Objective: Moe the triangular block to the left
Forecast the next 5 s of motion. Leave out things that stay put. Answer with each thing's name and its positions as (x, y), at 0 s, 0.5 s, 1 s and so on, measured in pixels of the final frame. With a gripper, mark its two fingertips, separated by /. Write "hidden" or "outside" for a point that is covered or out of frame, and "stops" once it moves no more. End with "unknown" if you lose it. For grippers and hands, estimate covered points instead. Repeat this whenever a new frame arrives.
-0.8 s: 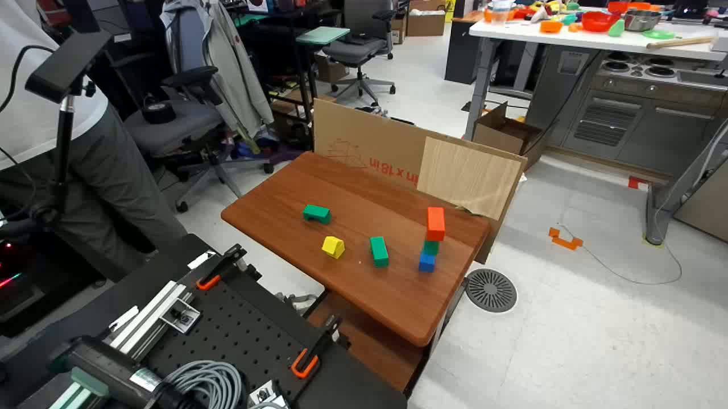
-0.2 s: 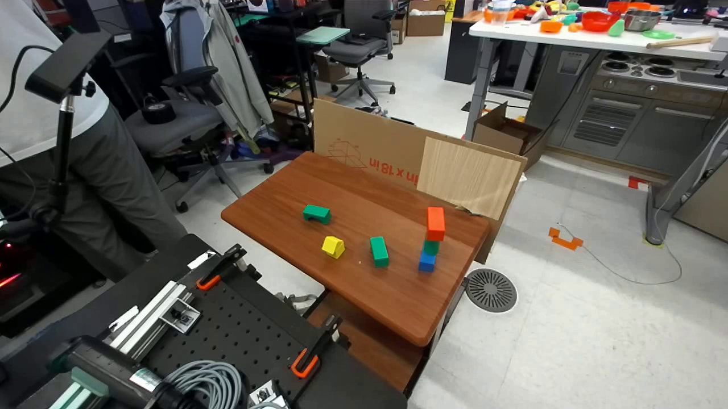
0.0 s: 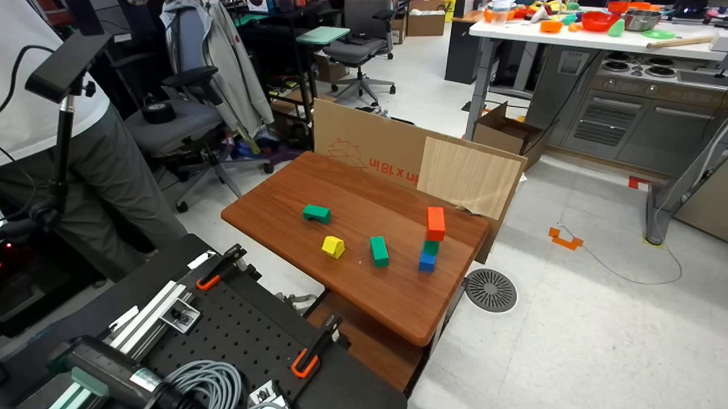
yellow triangular block: (331, 243) (331, 243) (331, 243) (331, 243) (331, 243) (331, 243) (331, 243) (332, 243) (332, 239) (332, 224) (322, 205)
gripper: (147, 33)/(101, 35) (240, 125)/(201, 118) (288, 169)/(254, 156) (316, 202)/(286, 185) (331, 228)/(303, 209) (343, 242)/(316, 222) (348, 248)/(321, 230) (345, 247)/(329, 236) (343, 242)/(333, 235) (344, 222)/(334, 216) (332, 203)/(323, 198)

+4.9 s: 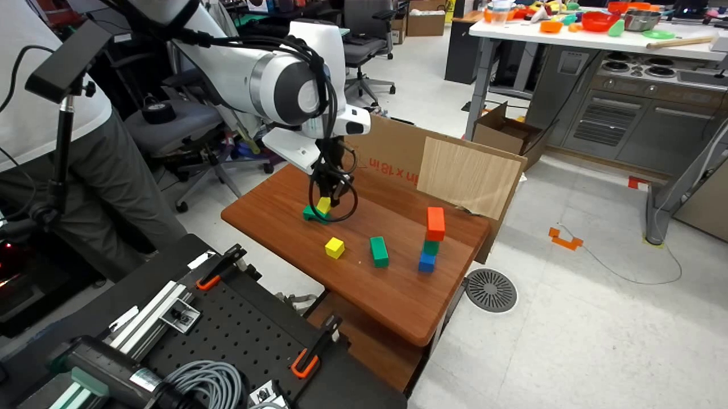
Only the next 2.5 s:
yellow triangular block: (324, 204) (307, 209) (289, 213) (280, 217) stops
gripper: (335, 204)/(326, 198) (308, 200)/(299, 195) (288, 204)/(279, 200) (290, 217)/(281, 213) (303, 205)/(281, 197) (317, 165)/(288, 152)

